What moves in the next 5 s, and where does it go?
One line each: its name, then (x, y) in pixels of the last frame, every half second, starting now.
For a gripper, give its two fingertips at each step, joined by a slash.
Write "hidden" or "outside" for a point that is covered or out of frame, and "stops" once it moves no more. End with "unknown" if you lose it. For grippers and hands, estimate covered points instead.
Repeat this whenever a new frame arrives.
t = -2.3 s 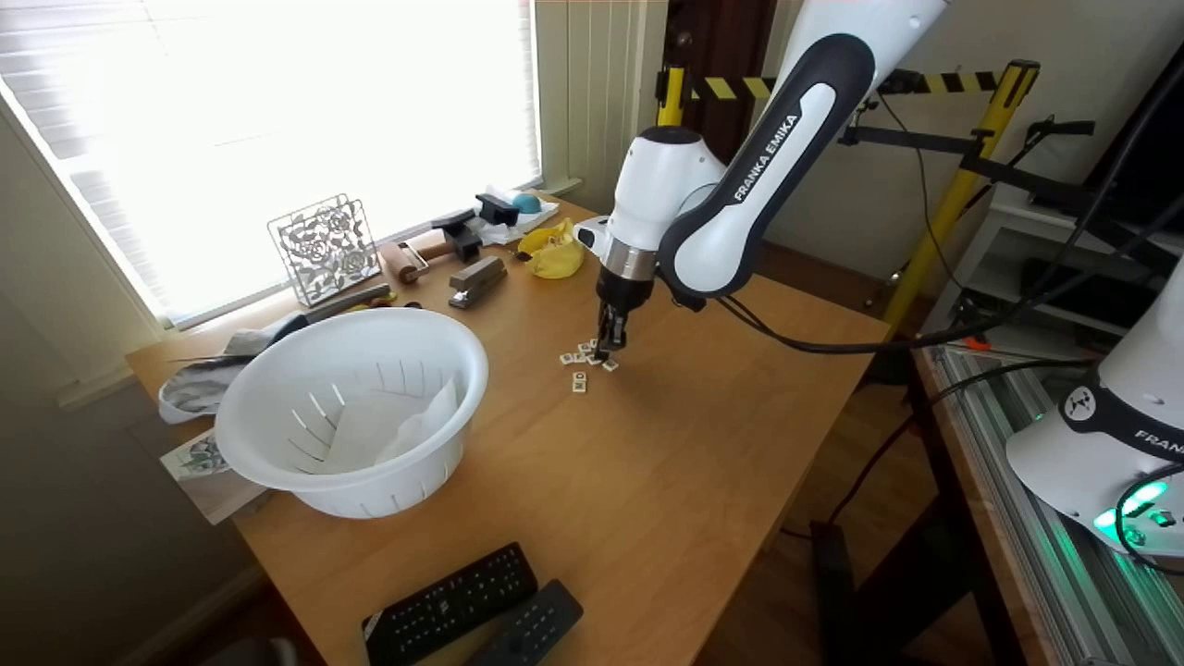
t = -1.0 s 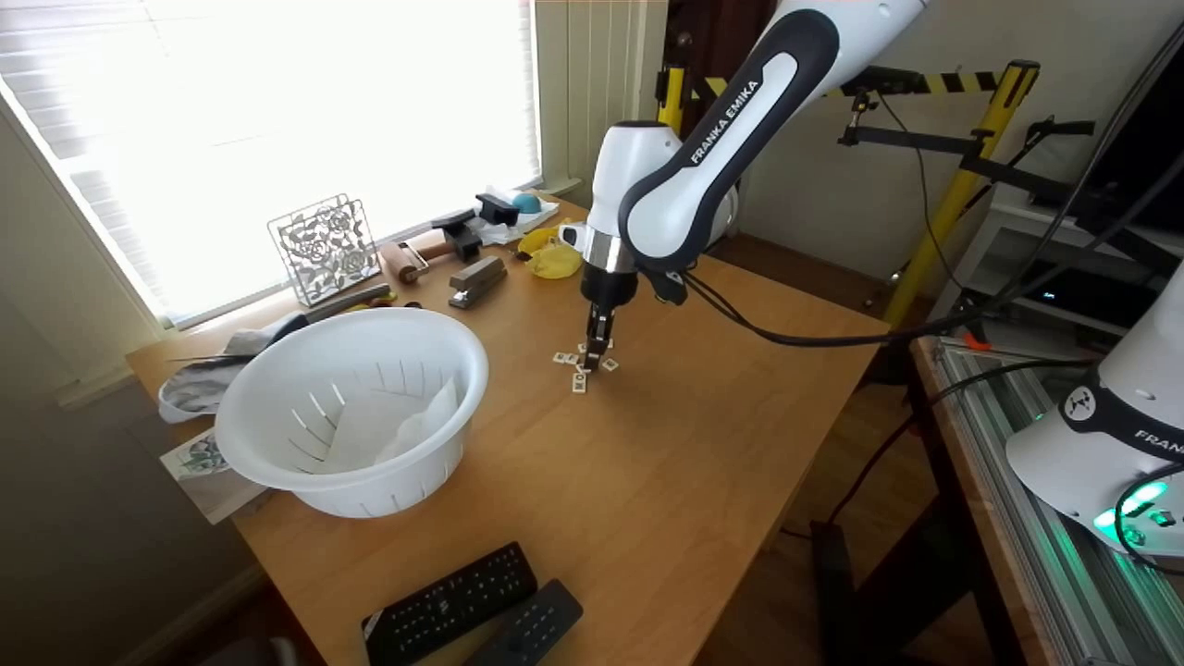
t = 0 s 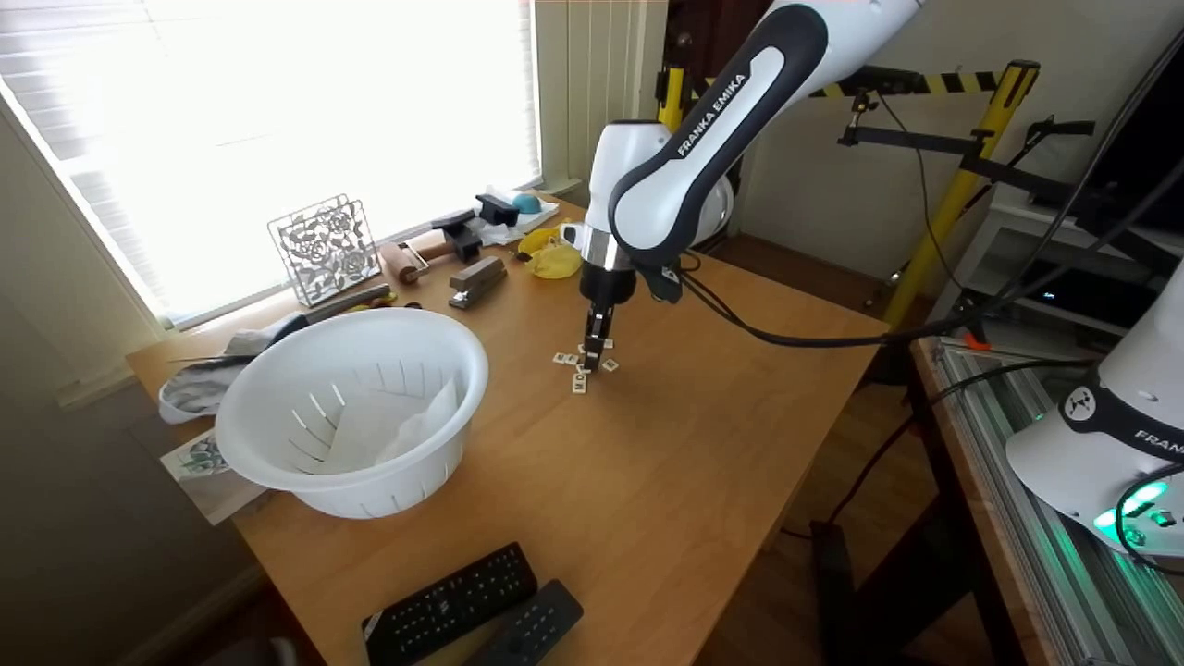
gripper: (592, 367)/(592, 367) (591, 367)/(591, 367) (590, 368)/(590, 368) (589, 368)/(589, 369) (587, 369)/(587, 370) (587, 367)/(587, 367) (593, 361)/(593, 361) (621, 359)/(621, 360) (622, 342)/(622, 343) (613, 339)/(613, 340) (609, 348)/(609, 349)

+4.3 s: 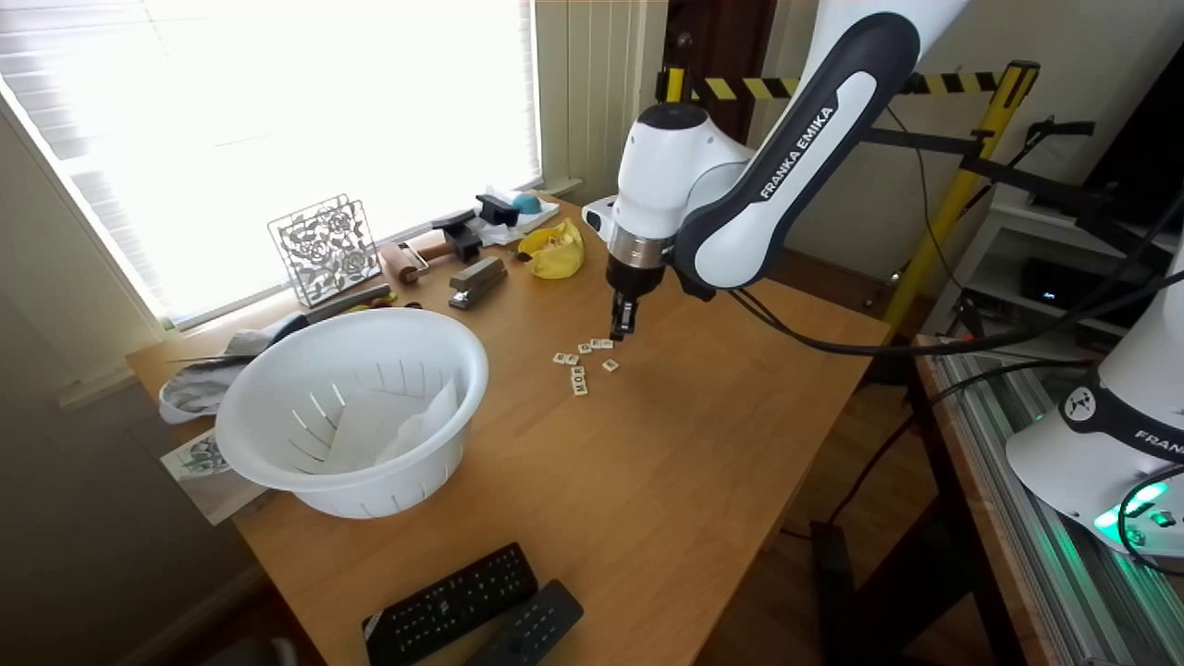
white letter tile: (609, 364) (609, 364) (609, 364) (609, 364) (609, 364) (609, 364) (608, 364) (603, 361) (599, 358) (592, 356) (582, 357)
gripper: (616, 337)/(616, 338) (609, 346)/(609, 346) (610, 351)/(610, 351) (609, 351)/(609, 351) (611, 354)/(611, 354) (614, 359)/(614, 359) (613, 361)/(613, 362) (607, 358)/(607, 358) (603, 354)/(603, 355) (597, 351)/(597, 351) (587, 351)/(587, 352)

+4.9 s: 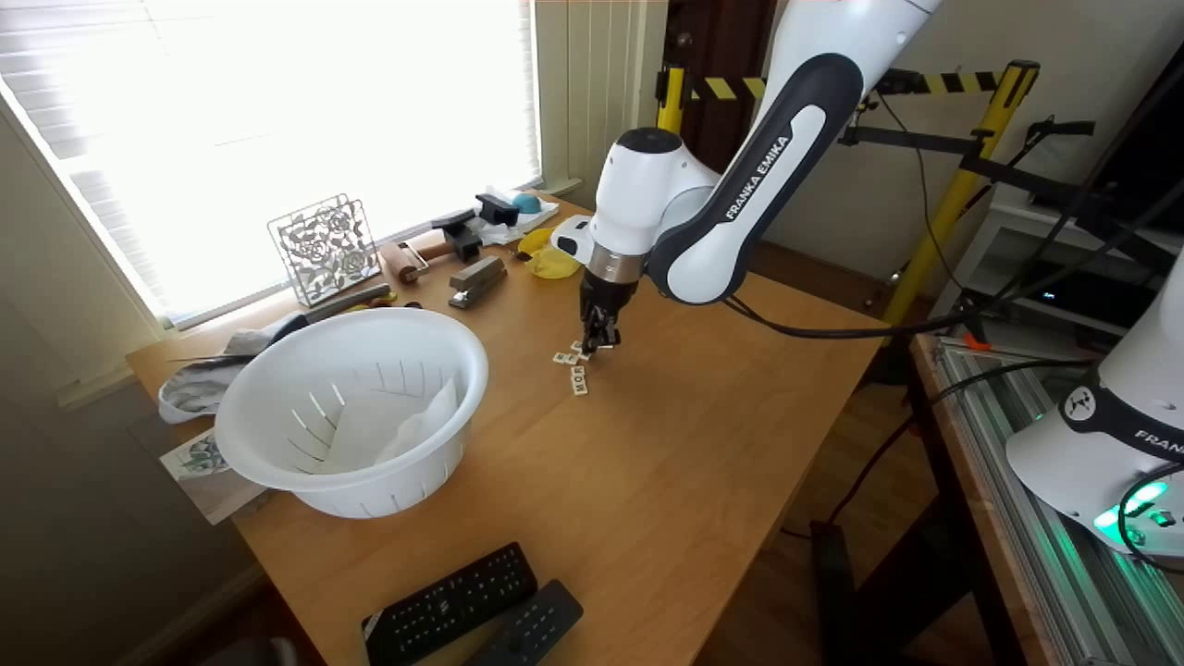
gripper: (589, 351)/(589, 351) (579, 354)/(579, 355) (577, 355)/(577, 355) stops

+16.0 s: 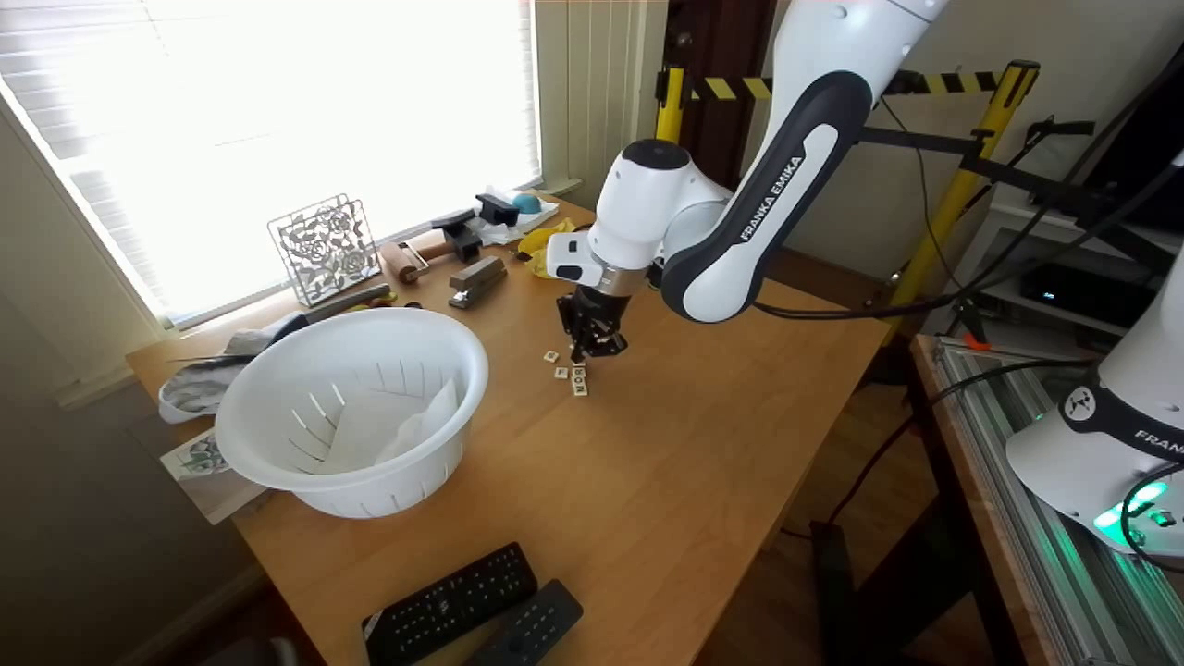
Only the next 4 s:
gripper: (577, 359)/(577, 360) (576, 361)/(576, 361) (575, 363)/(575, 363) (574, 360)/(575, 360) (570, 355)/(571, 355) (566, 358)/(566, 359) (560, 363)/(562, 366) (551, 350)/(565, 376) (552, 344)/(572, 384)

